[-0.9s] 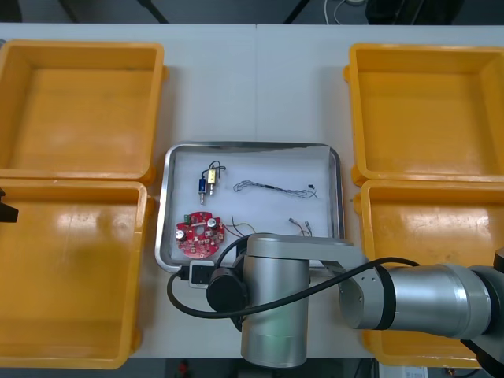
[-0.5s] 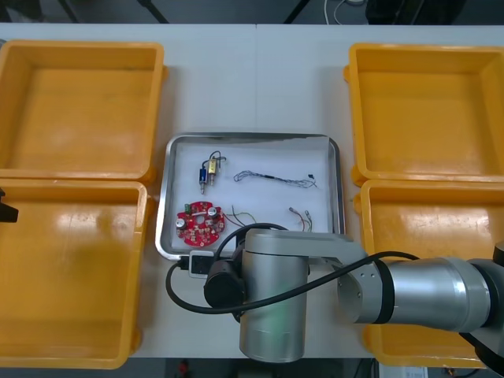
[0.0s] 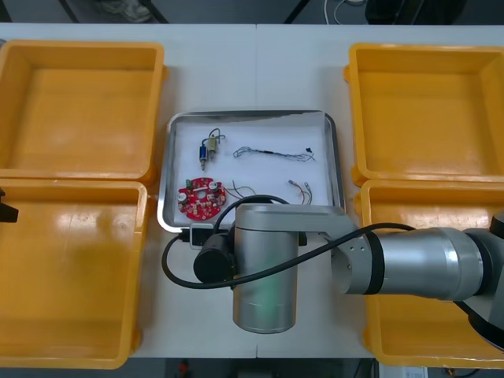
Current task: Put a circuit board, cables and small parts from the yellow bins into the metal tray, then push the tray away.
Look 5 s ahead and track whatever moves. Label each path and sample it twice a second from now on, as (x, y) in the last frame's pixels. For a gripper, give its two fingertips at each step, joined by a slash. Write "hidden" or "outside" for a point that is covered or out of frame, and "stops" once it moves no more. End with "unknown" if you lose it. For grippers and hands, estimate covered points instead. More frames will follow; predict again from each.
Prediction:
metal tray: (251, 170) (254, 145) (254, 123) (254, 102) (252, 85) (251, 79) stops
round red circuit board: (202, 198) (206, 172) (206, 149) (207, 125) (206, 107) stops
blue and gold solenoid pair: (209, 147) (213, 124) (214, 104) (215, 84) (216, 66) (214, 60) stops
thin dark twisted cable: (275, 154) (277, 131) (277, 111) (276, 92) (276, 77) (274, 70) stops
multicoloured wire cable: (269, 199) (272, 173) (271, 151) (270, 129) (268, 112) (266, 106) stops
robot's right gripper: (252, 231)/(253, 224) (256, 202)/(256, 196) (253, 172)/(253, 167) (253, 152)/(254, 147) (249, 131)/(250, 126) (249, 125)/(249, 120) (249, 134)/(250, 111) (236, 156)/(243, 131) (262, 187)/(275, 161) (317, 189)/(341, 171) (383, 183)/(412, 177)

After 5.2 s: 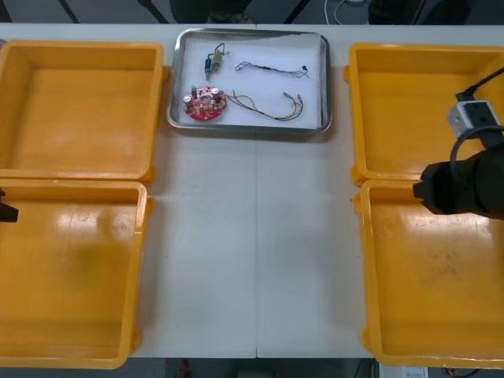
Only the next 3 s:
robot's right gripper: (416, 192)/(447, 190) (471, 222)/outside (478, 233)/outside (479, 231)/outside stops

